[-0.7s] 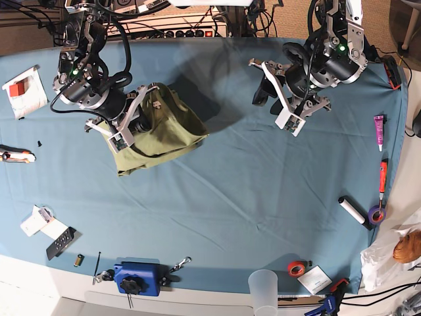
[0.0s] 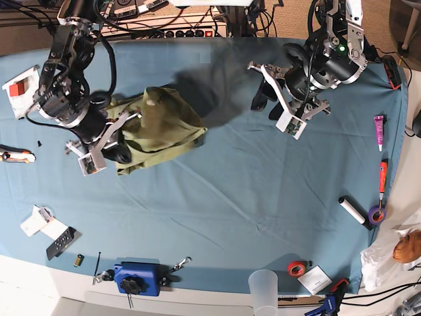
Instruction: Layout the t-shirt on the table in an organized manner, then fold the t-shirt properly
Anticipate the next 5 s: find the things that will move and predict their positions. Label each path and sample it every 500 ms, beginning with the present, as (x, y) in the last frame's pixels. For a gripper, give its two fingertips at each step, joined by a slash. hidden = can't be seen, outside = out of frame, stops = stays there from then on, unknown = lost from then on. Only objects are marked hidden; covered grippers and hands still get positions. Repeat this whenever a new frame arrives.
olive green t-shirt: (152, 130) (150, 130) (149, 130) (149, 130) (150, 131) (155, 137) (159, 144) (162, 149) (164, 155) (169, 154) (174, 149)
robot's left gripper: (270, 121)/(255, 113) (266, 132)/(251, 124) (218, 127)/(205, 114) (177, 95)/(172, 85) (150, 88)/(150, 87) (154, 96)/(154, 96) (169, 130)/(169, 130) (169, 169)/(169, 169) (200, 201)/(199, 200) (213, 183)/(212, 183) (231, 185)/(230, 185)
robot's right gripper: (132, 153)/(132, 153) (144, 146)/(143, 146) (100, 172)/(99, 173) (80, 158)/(79, 158) (73, 149)/(72, 149) (98, 141)/(98, 141) (118, 132)/(118, 132) (133, 110)/(132, 111) (144, 123)/(144, 123) (159, 115)/(159, 115) (177, 119)/(176, 119)

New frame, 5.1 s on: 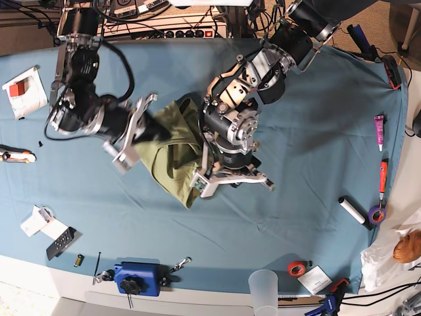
robot's left gripper: (238, 188)/(237, 188) (272, 176)/(272, 176) (267, 171)/(267, 171) (267, 167)/(266, 167) (290, 167)/(290, 167) (315, 166)/(315, 166) (336, 120)/(336, 120) (352, 55)/(352, 54) (348, 4)/(347, 4) outside outside
robot's right gripper: (167, 134)/(167, 134) (185, 158)/(185, 158) (216, 176)/(215, 176) (199, 201)/(199, 202) (175, 141)/(175, 141) (136, 158)/(136, 159) (112, 91)/(112, 91) (119, 24)/(119, 24) outside outside outside

